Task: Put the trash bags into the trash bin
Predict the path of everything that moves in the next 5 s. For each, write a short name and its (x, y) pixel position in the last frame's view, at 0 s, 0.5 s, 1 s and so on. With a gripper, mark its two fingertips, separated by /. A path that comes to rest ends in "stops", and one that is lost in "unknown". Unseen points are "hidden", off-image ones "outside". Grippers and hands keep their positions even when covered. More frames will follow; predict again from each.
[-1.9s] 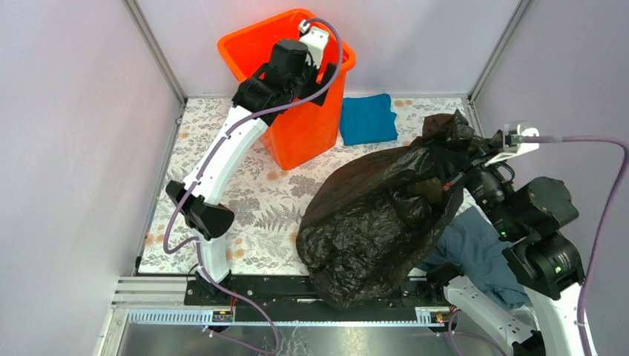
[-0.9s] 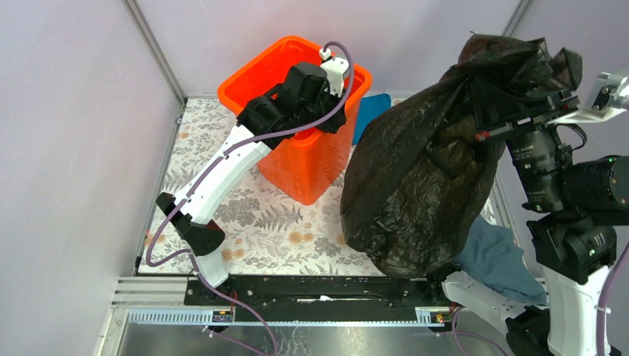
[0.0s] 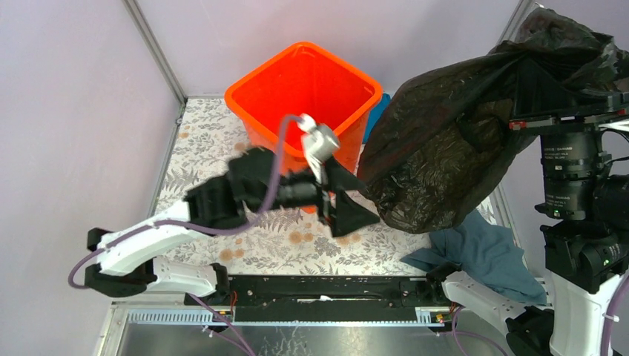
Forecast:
black trash bag: (477, 124) (501, 138) (506, 157) (486, 122) (412, 76) (382, 70) (358, 71) (338, 73) (333, 71) (328, 68) (326, 75)
robot's left gripper: (367, 186)/(381, 216) (372, 222)/(396, 242) (410, 210)/(415, 213) (413, 97)/(413, 97) (287, 33)/(287, 33) (273, 56)/(273, 56) (287, 90)/(309, 91) (255, 95)/(287, 95) (323, 96)/(345, 107) (295, 89)/(309, 90) (252, 74)/(286, 82)
robot's right gripper: (520, 51)/(520, 51) (587, 59)/(587, 59) (600, 87)/(600, 87) (626, 123)/(626, 123) (449, 56)/(449, 56) (384, 43)/(384, 43) (371, 33)/(371, 33) (332, 26)/(332, 26) (324, 2)/(324, 2) (330, 5)/(330, 5) (321, 28)/(321, 28)

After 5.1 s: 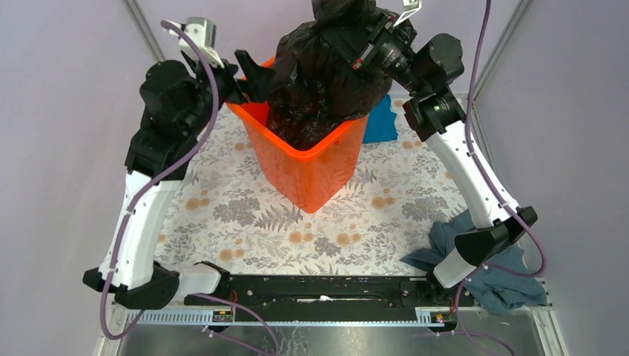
orange trash bin: (305, 123) (305, 123) (305, 123) (306, 123) (310, 123) (334, 134) (338, 137) stops
black trash bag: (325, 77) (320, 80) (320, 87) (324, 90) (328, 92) (343, 103) (349, 106) (347, 112) (342, 110) (335, 109) (329, 116)
robot's left gripper: (241, 66)/(275, 69) (280, 43)/(302, 38) (297, 101)/(312, 100) (212, 56)/(245, 49) (243, 89)/(261, 83) (274, 93)/(294, 88) (256, 72)/(281, 74) (320, 79)/(340, 88) (313, 66)/(313, 66) (281, 86)/(281, 86) (260, 103)/(260, 103)
robot's right gripper: (322, 32)/(322, 32) (313, 62)/(313, 62) (309, 73)/(309, 73) (309, 72)/(309, 72) (316, 80)/(316, 80) (324, 85)/(324, 85) (330, 83)/(330, 83) (313, 98)/(313, 98) (308, 106)/(310, 105) (344, 109)/(371, 101) (364, 115)/(390, 117)

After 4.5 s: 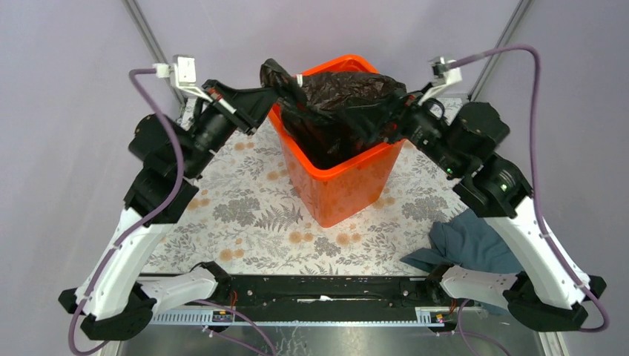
black trash bag: (334, 109) (328, 116) (319, 111) (316, 109) (319, 103) (325, 89) (329, 90) (329, 91) (332, 96) (337, 105) (339, 106)
robot's left gripper: (279, 87)/(279, 87) (259, 103)/(259, 103) (245, 89)/(245, 89) (250, 76)/(250, 76) (250, 65)/(250, 65) (227, 51)/(227, 51) (247, 58)/(247, 58) (250, 63)/(250, 63) (248, 73)/(248, 73) (264, 114)/(264, 114) (263, 122)/(263, 122)
robot's right gripper: (347, 109)/(374, 102) (364, 115)/(390, 117) (385, 115)/(414, 114) (345, 115)/(372, 111) (365, 89)/(365, 89) (406, 71)/(406, 71) (415, 53)/(438, 57) (396, 41)/(418, 49) (393, 53)/(393, 54) (387, 76)/(388, 77) (384, 107)/(390, 112)

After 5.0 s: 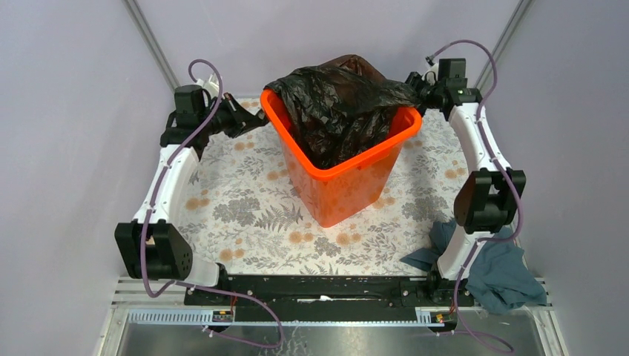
robot's left gripper: (263, 121)/(263, 121) (264, 123)/(264, 123) (265, 127)/(265, 127) (265, 126)/(265, 126) (258, 123)/(261, 121) (232, 113)/(250, 104) (270, 89)/(288, 81) (272, 81)/(290, 72) (275, 63)/(288, 56) (268, 62)/(286, 56) (275, 54)/(275, 54)
robot's right gripper: (385, 105)/(393, 111) (399, 44)/(428, 46) (326, 77)/(347, 64) (322, 75)/(322, 75) (332, 114)/(332, 114) (335, 141)/(335, 141) (336, 138)/(336, 138) (337, 140)/(337, 140) (337, 141)/(337, 141) (338, 143)/(338, 143) (338, 147)/(338, 147)

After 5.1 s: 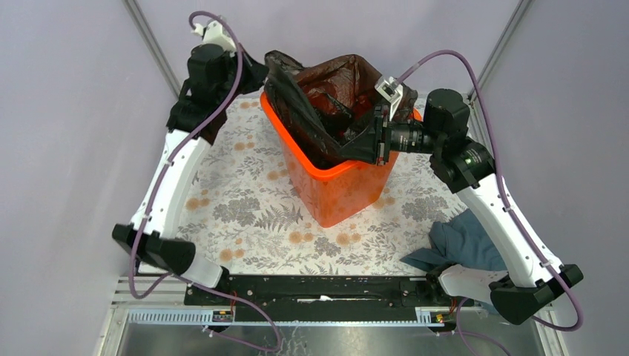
black trash bag: (334, 106) (330, 111) (329, 112) (327, 112) (327, 112) (325, 112) (325, 112) (325, 113) (332, 116) stops
robot's left gripper: (267, 67)/(267, 67) (243, 103)/(243, 103) (246, 111)/(246, 111) (261, 126)/(261, 126) (265, 135)/(265, 135) (268, 138)/(268, 138) (268, 138)/(268, 138) (269, 137)/(269, 137) (270, 135)/(270, 135) (269, 134)/(269, 134) (270, 151)/(270, 151)
robot's right gripper: (339, 152)/(339, 152) (323, 184)/(324, 182) (312, 191)/(316, 185) (336, 177)/(351, 160) (395, 89)/(424, 93) (384, 100)/(398, 102) (378, 103)/(394, 109) (383, 103)/(383, 103) (419, 130)/(419, 130) (409, 154)/(409, 154) (392, 161)/(392, 161)

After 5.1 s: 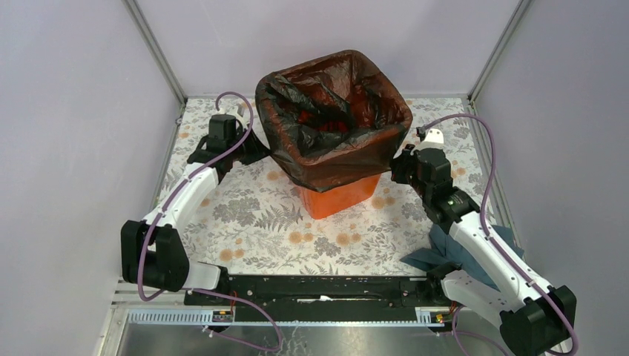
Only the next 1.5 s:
robot's left gripper: (270, 152)/(270, 152) (257, 155)/(265, 152) (207, 127)/(235, 121) (163, 118)/(197, 125)
robot's right gripper: (392, 162)/(392, 162) (385, 172)/(400, 175) (435, 155)/(468, 158) (465, 150)/(502, 152)

